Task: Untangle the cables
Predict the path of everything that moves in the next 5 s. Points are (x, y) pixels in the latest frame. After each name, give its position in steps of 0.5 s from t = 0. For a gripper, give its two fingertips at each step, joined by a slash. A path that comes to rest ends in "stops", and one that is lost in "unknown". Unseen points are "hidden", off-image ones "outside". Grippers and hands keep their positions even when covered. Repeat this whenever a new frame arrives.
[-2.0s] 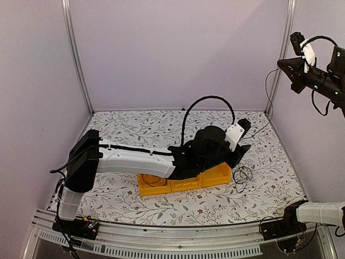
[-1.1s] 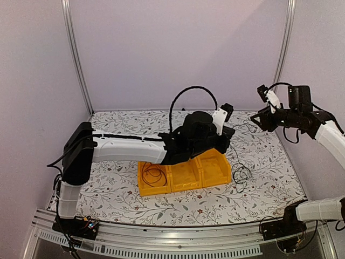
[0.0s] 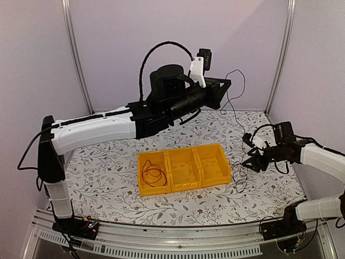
black cable: (237, 113) (222, 76) (197, 96) (194, 129) (186, 139) (183, 156) (184, 162) (184, 164) (185, 167) (184, 169) (183, 170)
robot's left gripper: (228, 82)/(229, 82) (207, 38)/(208, 38) (188, 65)/(188, 65) (185, 103)/(185, 104) (178, 118)/(178, 118) (175, 136)/(175, 136) (176, 150)/(176, 151) (177, 152)/(177, 152) (177, 160)/(177, 160) (182, 166)/(183, 166) (177, 141)/(187, 146)
robot's right gripper: (243, 164)/(249, 154) (245, 169)/(248, 165) (247, 156)/(254, 147) (251, 145)/(258, 133) (248, 151)/(256, 141) (247, 151)/(255, 141) (246, 152)/(254, 143) (246, 153)/(254, 144) (245, 155)/(253, 146) (245, 156)/(252, 148) (248, 162)/(250, 156)

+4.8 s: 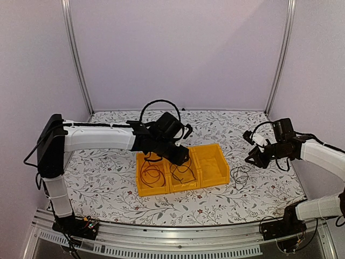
black cable: (183, 170) (182, 169) (182, 169) (182, 169) (182, 169) (182, 169) (182, 169) (182, 169) (182, 169) (178, 169) (175, 169)
black cable: (240, 176) (240, 176) (240, 176) (239, 176) (239, 170) (245, 158) (251, 146) (274, 109) (278, 89) (266, 95) (265, 114)
white cable: (241, 177) (241, 177) (241, 177) (241, 177) (240, 176) (242, 174) (243, 173) (258, 185) (250, 171) (244, 175) (241, 183)
yellow three-compartment bin: (183, 169) (183, 169) (183, 169) (183, 169) (183, 169) (183, 169) (183, 169) (183, 169) (183, 169) (178, 169) (175, 169)
red cable: (152, 175) (152, 175) (152, 175) (152, 175) (152, 175) (152, 175) (152, 175) (152, 175) (152, 175) (147, 174) (145, 174)
robot's left gripper: (179, 155)/(188, 160) (170, 144)/(181, 149) (171, 142)/(182, 146) (172, 142)/(183, 145) (180, 143)/(192, 146) (221, 153)/(232, 159) (242, 143)/(253, 145) (253, 147)/(261, 148) (254, 148)/(262, 148) (246, 157)/(255, 158) (224, 131)/(238, 133)
robot's right gripper: (246, 160)/(250, 154) (246, 166)/(248, 160) (241, 175)/(243, 167) (241, 178)/(242, 173) (241, 164)/(241, 164) (249, 135)/(249, 135) (255, 129)/(255, 129) (286, 49)/(286, 49) (298, 7)/(298, 7) (285, 21)/(285, 21) (282, 60)/(282, 60)

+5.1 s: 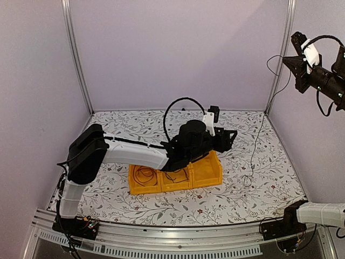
black cable: (265, 117) (253, 125) (251, 125) (248, 131) (241, 146) (238, 148) (236, 139) (233, 120) (235, 102) (209, 138) (181, 156)
white cable: (241, 183) (240, 183) (240, 183) (240, 183) (240, 183) (239, 183) (235, 178) (233, 168) (241, 159) (232, 165) (229, 167)
robot's left gripper: (223, 130)/(237, 133) (247, 124)/(258, 133) (242, 131)/(250, 134) (244, 135)/(244, 135) (238, 131)/(238, 131) (235, 127)/(235, 127) (233, 122)/(233, 122) (228, 87)/(228, 87) (227, 70)/(227, 70) (209, 104)/(209, 104) (179, 132)/(179, 132)
robot's right gripper: (283, 60)/(283, 60) (267, 80)/(267, 80) (266, 80)/(266, 80) (265, 81)/(265, 81) (253, 147)/(261, 139) (248, 174)/(255, 157) (238, 173)/(242, 159) (236, 176)/(238, 173) (248, 163)/(251, 160) (255, 141)/(263, 133) (253, 147)/(261, 140)

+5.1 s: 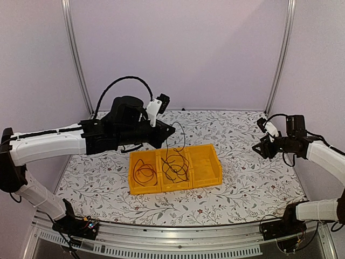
black cable: (176, 159) (176, 163) (175, 167) (175, 170) stops
white cable: (229, 167) (229, 167) (229, 167) (229, 167) (229, 167) (229, 167) (229, 167) (229, 167) (230, 160) (235, 140) (249, 119)
robot's left gripper: (174, 130)/(174, 130) (171, 140)/(172, 140) (170, 153)/(170, 153) (165, 155)/(171, 157) (166, 140)/(175, 145) (186, 152)/(194, 159) (189, 153)/(198, 159) (197, 153)/(205, 159) (205, 149)/(214, 153) (229, 140)/(240, 147) (253, 140)/(255, 141)
robot's right gripper: (253, 148)/(261, 140) (254, 148)/(262, 140) (254, 148)/(262, 140) (253, 149)/(261, 141) (252, 152)/(258, 145) (246, 157)/(250, 151) (236, 160)/(239, 153) (233, 160)/(235, 155) (234, 155)/(234, 155) (249, 122)/(249, 122) (264, 94)/(264, 94)

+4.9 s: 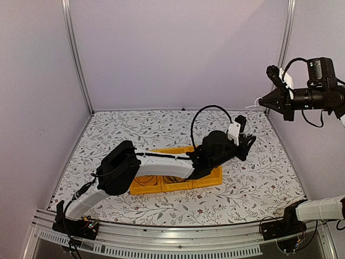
white cable: (249, 124) (252, 87) (263, 96) (247, 103) (261, 108) (250, 118) (255, 119) (248, 120) (248, 122) (252, 113) (275, 80)
robot's left gripper: (252, 137)/(255, 138) (253, 155)/(253, 155) (247, 151)/(254, 155) (239, 136)/(247, 138) (259, 159)/(269, 161) (244, 166)/(256, 168) (235, 156)/(248, 158) (236, 144)/(249, 147) (243, 130)/(251, 130) (245, 137)/(248, 137) (238, 144)/(241, 144)
robot's right gripper: (260, 102)/(260, 102) (287, 43)/(287, 43) (276, 57)/(276, 57) (275, 68)/(275, 68) (275, 71)/(276, 71) (275, 82)/(275, 81) (275, 82)/(275, 82) (273, 84)/(273, 84) (271, 83)/(271, 83) (278, 65)/(278, 65) (314, 17)/(315, 16)

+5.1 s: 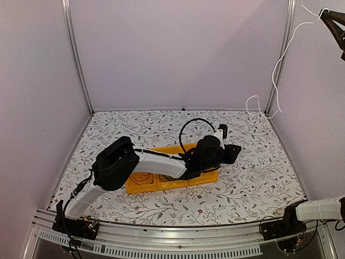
white cable: (278, 75) (288, 109) (248, 94) (243, 116) (233, 109) (231, 113) (212, 113) (204, 137) (199, 150) (197, 162) (198, 167)
robot's left gripper: (236, 147)/(239, 147) (224, 141)/(230, 141) (178, 119)/(190, 119) (132, 128)/(146, 126) (118, 131)/(133, 128) (119, 132)/(133, 129) (118, 133)/(132, 130) (115, 134)/(130, 131) (114, 134)/(128, 131) stops
robot's right gripper: (318, 13)/(318, 13) (301, 16)/(301, 16) (269, 57)/(269, 56) (254, 64)/(254, 64) (245, 64)/(245, 64) (238, 67)/(238, 67) (230, 71)/(230, 71) (222, 94)/(222, 94) (210, 123)/(210, 122) (204, 145)/(204, 145) (200, 157)/(200, 157)

